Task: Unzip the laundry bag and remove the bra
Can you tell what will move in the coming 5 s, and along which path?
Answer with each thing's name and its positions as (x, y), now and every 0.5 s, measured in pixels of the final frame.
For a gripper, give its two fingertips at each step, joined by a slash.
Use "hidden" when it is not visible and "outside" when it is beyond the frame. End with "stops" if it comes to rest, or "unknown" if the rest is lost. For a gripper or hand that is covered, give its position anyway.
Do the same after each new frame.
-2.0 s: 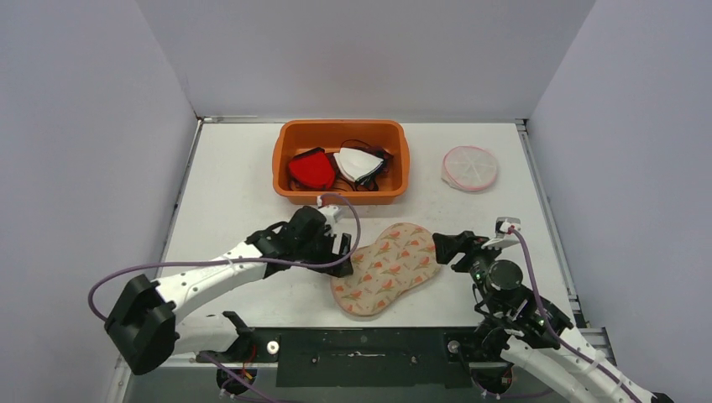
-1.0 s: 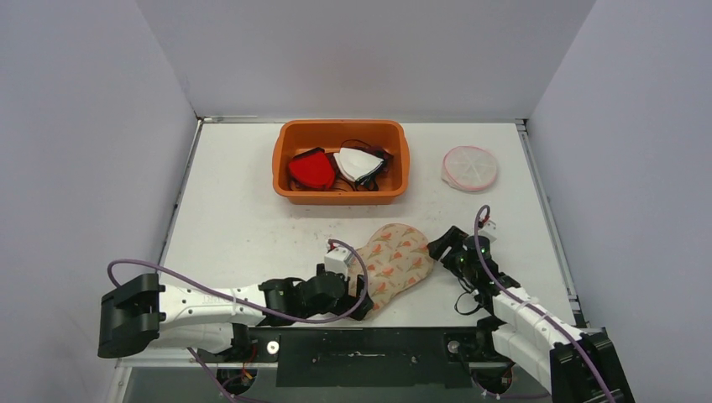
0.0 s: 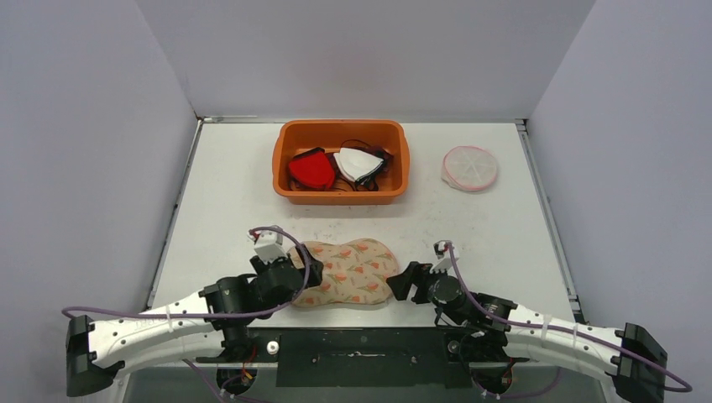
floral patterned laundry bag: (343, 273) (342, 273) (342, 273) (338, 266) (330, 225) (333, 216) (333, 217) (332, 218) (333, 238) (315, 261) (310, 255)
robot's left gripper: (291, 269)/(321, 263) (311, 287)/(338, 283) (314, 290)/(340, 287) (305, 284)/(327, 273) (313, 269)/(324, 261) (331, 249)/(342, 243) (332, 244)/(339, 239) (335, 237)/(336, 237) (326, 248)/(327, 247) (320, 273)/(322, 271) (318, 264)/(319, 263)
robot's right gripper: (388, 279)/(411, 278) (385, 269)/(407, 273) (375, 275)/(385, 277) (378, 269)/(380, 270) (376, 237)/(377, 239) (374, 233)/(375, 235) (373, 234)/(373, 237) (370, 236)/(370, 238) (374, 230)/(391, 231) (384, 261)/(408, 255) (363, 283)/(380, 274)

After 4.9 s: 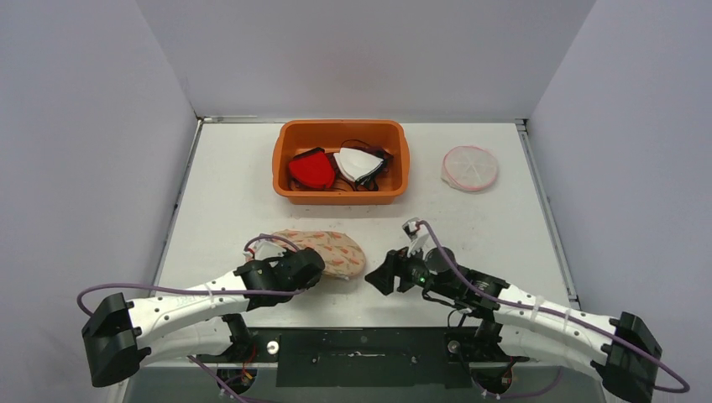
floral patterned laundry bag: (309, 255) (315, 252) (318, 251) (319, 251) (319, 252) (320, 252) (321, 252) (324, 252) (334, 249) (345, 247) (337, 245)
robot's left gripper: (318, 264)/(319, 263) (321, 261)/(321, 259) (321, 260)/(322, 258) (323, 263)/(324, 261) (323, 263)/(324, 261) (324, 262)/(325, 260) (325, 262)/(326, 260) (326, 262)/(327, 260) (329, 262)/(330, 260) (339, 262)/(344, 258) (320, 279)/(341, 264)
robot's right gripper: (366, 277)/(383, 268) (349, 284)/(364, 275) (344, 275)/(358, 267) (344, 272)/(356, 265) (346, 274)/(354, 269) (344, 278)/(353, 273) (347, 276)/(351, 274) (353, 274)/(355, 273) (368, 273)/(370, 271) (370, 289)/(372, 287) (359, 294)/(361, 291)

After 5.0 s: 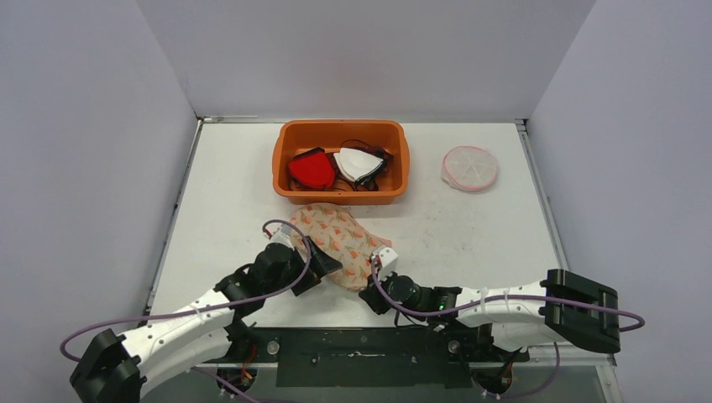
floral patterned laundry bag: (337, 245) (329, 247) (330, 249) (335, 249) (376, 250) stops
robot's left gripper: (320, 278)/(341, 264) (324, 298)/(341, 283) (331, 287)/(332, 285) (334, 286)/(335, 285) (355, 280)/(356, 280) (336, 272)/(358, 267) (323, 295)/(341, 282) (337, 288)/(346, 279) (342, 281)/(343, 280) (339, 279)/(340, 278) (332, 267)/(333, 266)
robot's right gripper: (359, 294)/(362, 292) (340, 299)/(342, 296) (341, 301)/(344, 299) (366, 294)/(368, 292) (375, 308)/(378, 306) (363, 307)/(365, 304) (350, 299)/(353, 297) (348, 299)/(351, 296) (349, 299)/(352, 297) (361, 296)/(364, 293) (370, 295)/(373, 293)

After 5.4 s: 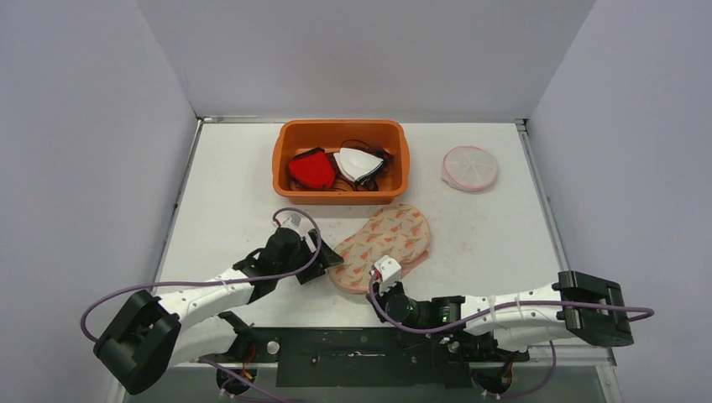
floral patterned laundry bag: (380, 248) (379, 250) (378, 252) (376, 253) (373, 252) (368, 252) (370, 257) (367, 261) (367, 260) (366, 258) (358, 257)
robot's left gripper: (325, 270)/(342, 259) (330, 292)/(349, 279) (332, 281)/(344, 270) (335, 273)/(336, 272) (331, 270)/(332, 269) (326, 268)/(327, 267) (311, 268)/(328, 253) (317, 287)/(334, 271) (329, 286)/(342, 273) (335, 273)/(336, 272) (329, 272)/(330, 271)
robot's right gripper: (367, 295)/(370, 293) (356, 294)/(359, 292) (348, 298)/(350, 295) (351, 295)/(353, 293) (363, 290)/(366, 288) (369, 288)/(372, 286) (366, 293)/(368, 291) (352, 293)/(355, 290) (347, 293)/(349, 290) (351, 292)/(353, 290) (359, 286)/(362, 284)

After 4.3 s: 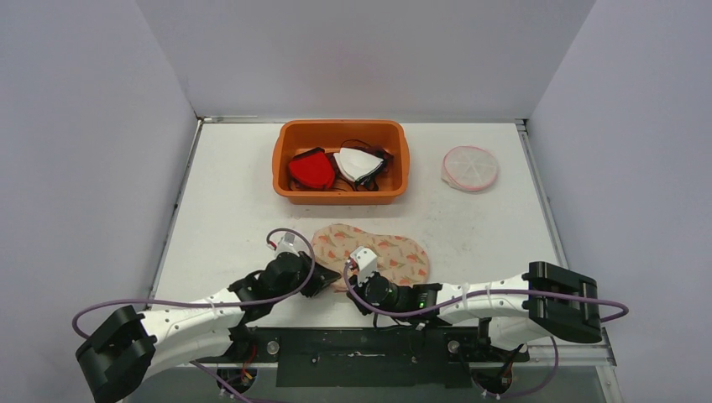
floral patterned laundry bag: (368, 258) (360, 257) (350, 256) (349, 258) (346, 258) (339, 256) (335, 255) (334, 254) (336, 251) (338, 245) (327, 242)
robot's left gripper: (338, 275)/(339, 274) (330, 272)/(331, 271) (323, 272)/(324, 270) (301, 278)/(320, 257) (311, 291)/(330, 272) (329, 285)/(348, 265) (338, 276)/(342, 271) (332, 271)/(333, 270) (332, 262)/(333, 261) (313, 270)/(336, 256) (319, 285)/(341, 269)
robot's right gripper: (348, 293)/(351, 291) (357, 288)/(360, 286) (371, 286)/(374, 284) (373, 288)/(376, 286) (359, 291)/(361, 288) (346, 290)/(349, 288) (342, 291)/(345, 289) (355, 289)/(358, 286) (364, 288)/(367, 286) (352, 287)/(355, 285) (333, 287)/(336, 285)

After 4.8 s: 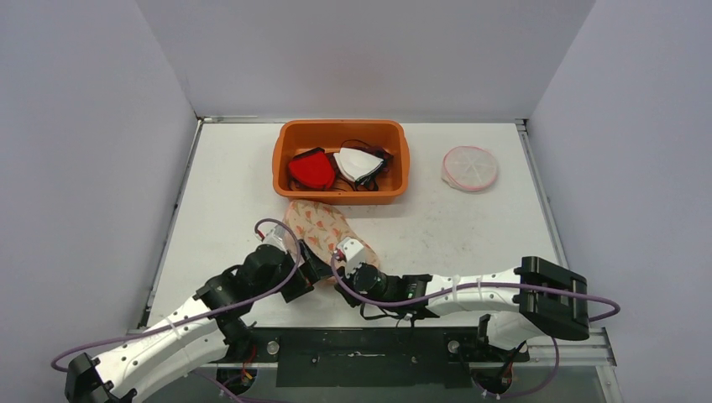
floral patterned laundry bag: (328, 243) (326, 242) (324, 240) (329, 242) (333, 242) (322, 241) (317, 243) (323, 242) (325, 241) (340, 238) (344, 239)
robot's left gripper: (313, 286)/(335, 271) (329, 278)/(336, 272) (325, 272)/(326, 271) (331, 272)/(332, 271) (319, 269)/(342, 257) (305, 291)/(326, 276) (314, 290)/(332, 274) (321, 279)/(322, 278) (321, 277)/(323, 275) (333, 275)/(335, 274) (327, 280)/(345, 267)
robot's right gripper: (336, 285)/(339, 283) (331, 288)/(334, 285) (338, 287)/(341, 285) (361, 286)/(364, 284) (359, 288)/(362, 286) (332, 289)/(335, 287) (322, 296)/(325, 293) (330, 294)/(332, 291) (346, 290)/(349, 288) (355, 290)/(358, 288) (356, 290)/(359, 288)

